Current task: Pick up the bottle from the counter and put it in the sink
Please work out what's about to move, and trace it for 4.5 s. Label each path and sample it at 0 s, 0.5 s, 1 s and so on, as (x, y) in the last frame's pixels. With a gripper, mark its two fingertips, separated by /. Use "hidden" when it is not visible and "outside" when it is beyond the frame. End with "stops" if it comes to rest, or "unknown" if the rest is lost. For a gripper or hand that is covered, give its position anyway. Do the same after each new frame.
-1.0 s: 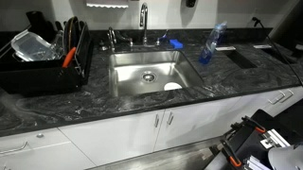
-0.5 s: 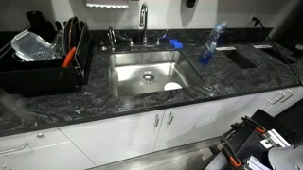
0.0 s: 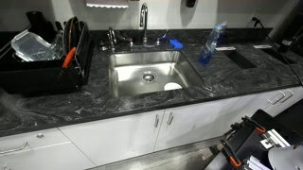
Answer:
black robot gripper: (271, 42)/(281, 52) (253, 39)/(266, 47) (240, 38)/(255, 45) (238, 37)/(253, 44) (238, 37)/(253, 44) (239, 37)/(253, 44) (239, 37)/(253, 44) (236, 34)/(249, 41) (230, 30)/(238, 37) (223, 23)/(223, 31)

